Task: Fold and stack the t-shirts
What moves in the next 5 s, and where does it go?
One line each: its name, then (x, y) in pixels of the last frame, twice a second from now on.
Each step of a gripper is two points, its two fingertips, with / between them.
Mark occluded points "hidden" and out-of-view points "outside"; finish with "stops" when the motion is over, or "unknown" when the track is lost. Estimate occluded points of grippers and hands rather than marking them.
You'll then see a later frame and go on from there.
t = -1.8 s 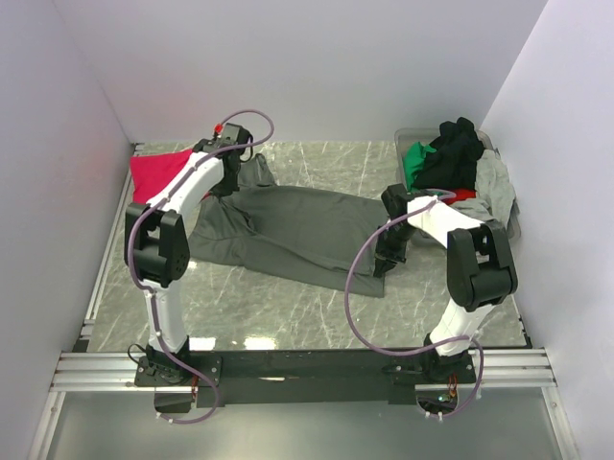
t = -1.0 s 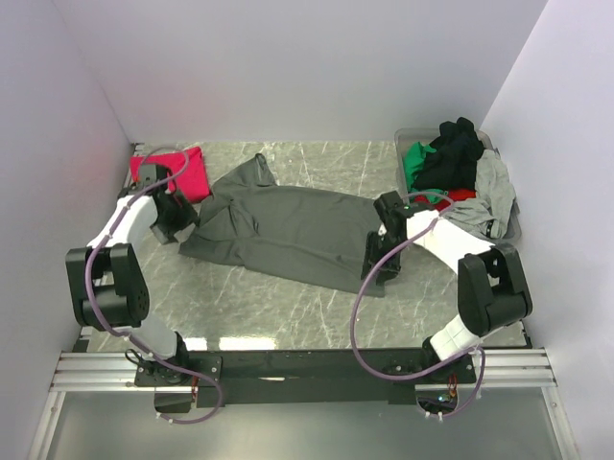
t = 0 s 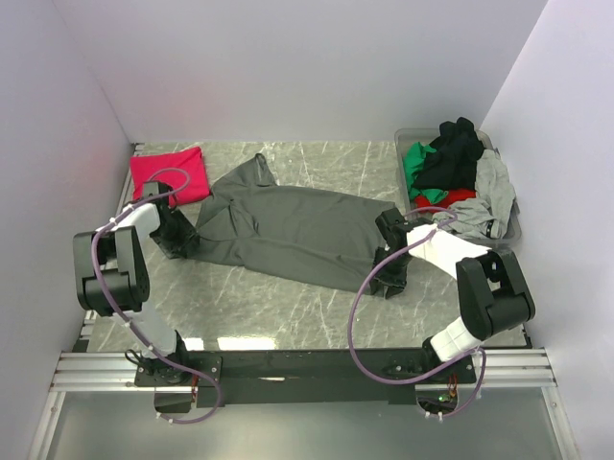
dark grey t-shirt: (286, 231) (288, 231) (290, 234) (286, 247) (281, 260) (278, 264) stops
robot's left gripper: (185, 256)/(199, 245) (190, 252)/(194, 249) (189, 250)/(189, 250) (181, 274)/(181, 274) (170, 289)/(170, 289) (147, 284)/(168, 264) (194, 258)/(213, 242) (204, 271)/(222, 255) (203, 276)/(221, 259) stops
robot's right gripper: (373, 292)/(385, 296) (377, 294)/(380, 294) (381, 298)/(381, 298) (384, 309)/(384, 309) (383, 322)/(387, 323) (363, 275)/(380, 278) (275, 254)/(288, 253) (246, 263)/(254, 262) (240, 265)/(249, 264) (236, 266)/(245, 265) (237, 268)/(238, 268)

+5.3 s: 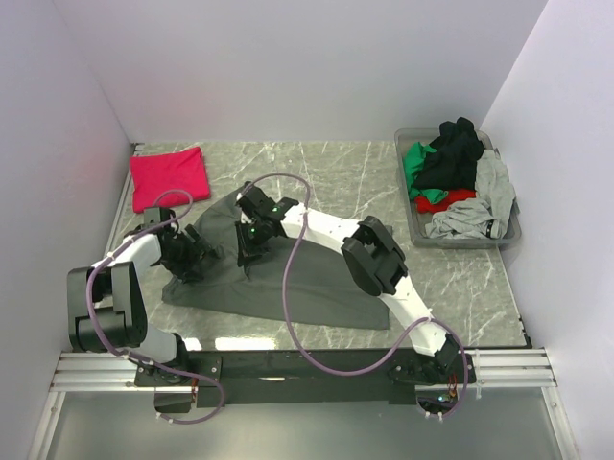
robot's right gripper: (240, 264)/(240, 264) (246, 261)/(250, 261) (252, 255)/(258, 254) (241, 259)/(248, 258) (249, 262)/(256, 261) (249, 264)/(256, 262) (241, 263)/(247, 261) (238, 269)/(245, 267) (243, 269)/(245, 269) (250, 268)/(250, 268) (254, 263)/(254, 263)

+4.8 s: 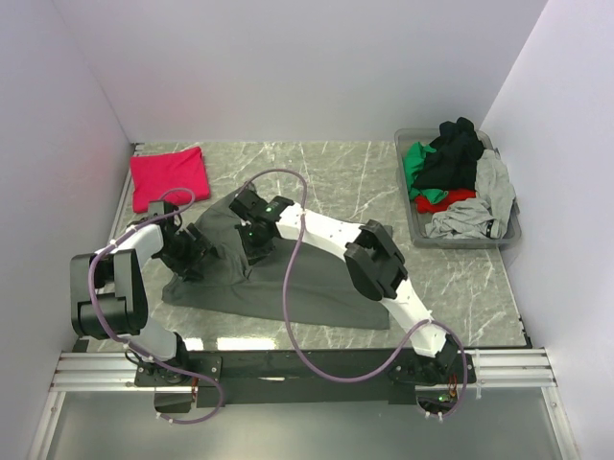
dark grey t-shirt: (278, 264) (278, 264) (278, 264) (278, 264) (278, 264) (277, 264) (276, 266) (277, 272) (277, 278) (278, 285) (279, 288)
robot's left gripper: (203, 280)/(220, 261) (203, 280)/(220, 261) (203, 280)/(220, 261) (203, 280)/(220, 261) (203, 280)/(220, 261) (197, 272)/(217, 254) (208, 260)/(228, 244) (207, 267)/(227, 250) (205, 282)/(224, 264) (203, 295)/(222, 275) (198, 277)/(218, 257)
robot's right gripper: (251, 263)/(251, 263) (250, 265)/(252, 265) (238, 271)/(243, 269) (241, 275)/(247, 273) (262, 268)/(271, 267) (308, 243)/(318, 243) (331, 271)/(340, 272) (332, 273)/(341, 275) (335, 280)/(344, 282) (336, 287)/(346, 290) (343, 279)/(355, 281)

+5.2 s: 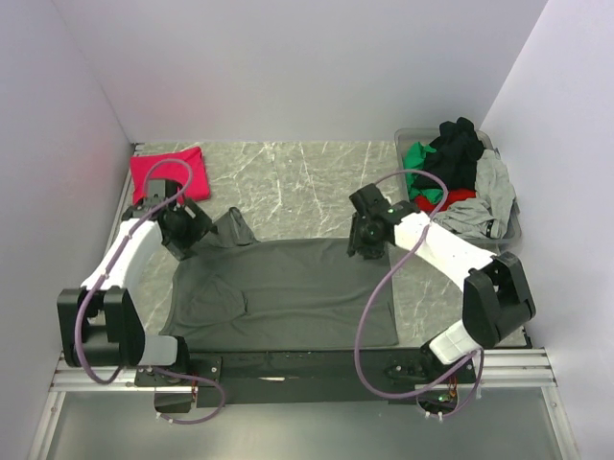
dark grey t-shirt: (279, 289) (279, 289) (279, 289) (279, 289) (279, 289) (279, 289) (279, 289) (279, 289) (279, 279) (280, 262) (280, 257)
robot's left gripper: (197, 253)/(217, 233) (200, 234)/(219, 215) (201, 230)/(220, 212) (209, 227)/(228, 212) (219, 219)/(233, 209) (227, 213)/(241, 205) (233, 209)/(241, 204) (239, 208)/(239, 207) (240, 197)/(240, 197) (239, 174)/(239, 174) (227, 188)/(227, 188)
robot's right gripper: (352, 254)/(364, 256) (375, 240)/(387, 242) (378, 238)/(388, 240) (381, 237)/(387, 238) (382, 238)/(385, 238) (381, 238)/(383, 239) (380, 238)/(382, 239) (380, 238)/(381, 238) (381, 237)/(381, 237) (379, 209)/(379, 209) (382, 213)/(382, 213)

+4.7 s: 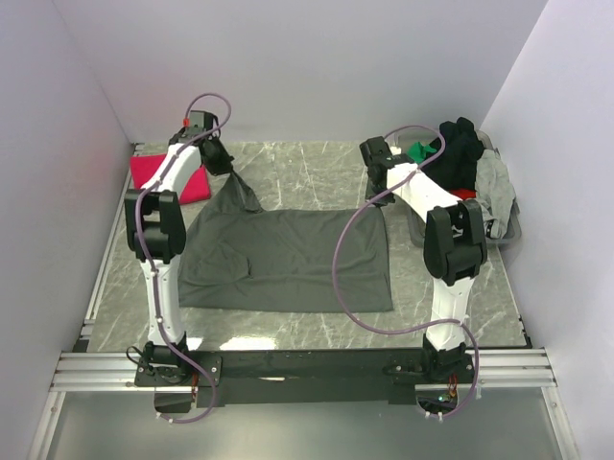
dark grey t-shirt: (280, 254) (280, 259) (280, 266) (280, 270) stops
robot's left gripper: (233, 171)/(233, 171) (221, 196)/(221, 196) (211, 227)/(211, 227) (201, 236)/(201, 236) (199, 250)/(199, 250) (192, 267)/(199, 260) (190, 279)/(199, 269) (197, 279)/(204, 272) (199, 279)/(206, 272) (201, 280)/(206, 274) (205, 278)/(205, 278)
robot's right gripper: (380, 204)/(380, 204) (384, 223)/(384, 223) (384, 230)/(384, 230) (383, 235)/(383, 235) (383, 253)/(383, 253) (373, 258)/(388, 259) (290, 237)/(301, 235) (231, 279)/(241, 274) (233, 275)/(242, 270) (237, 270)/(241, 268) (242, 271)/(242, 271)

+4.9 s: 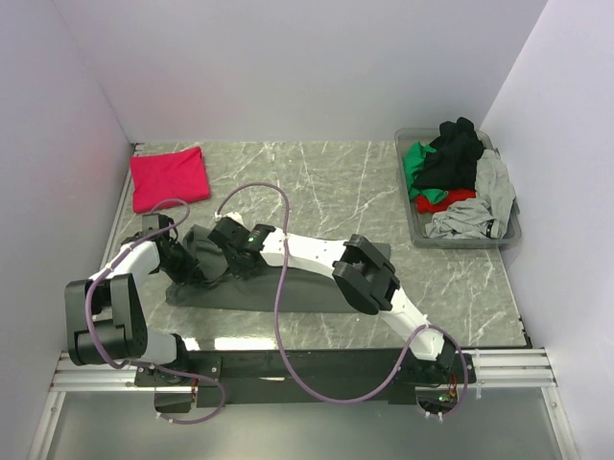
robot's left gripper: (205, 278)/(205, 278) (206, 270)/(206, 270) (207, 261)/(207, 261) (209, 259)/(209, 259) (209, 260)/(209, 260) (208, 262)/(208, 262) (206, 269)/(206, 269) (205, 281)/(205, 281) (208, 294)/(208, 294) (193, 281)/(203, 263) (181, 251)/(193, 236)
robot's right gripper: (241, 270)/(241, 270) (250, 267)/(250, 267) (237, 271)/(246, 267) (230, 271)/(241, 267) (243, 263)/(243, 263) (252, 263)/(252, 263) (253, 267)/(253, 267) (254, 267)/(254, 267) (259, 275)/(259, 275) (266, 271)/(273, 268) (297, 239)/(306, 237)

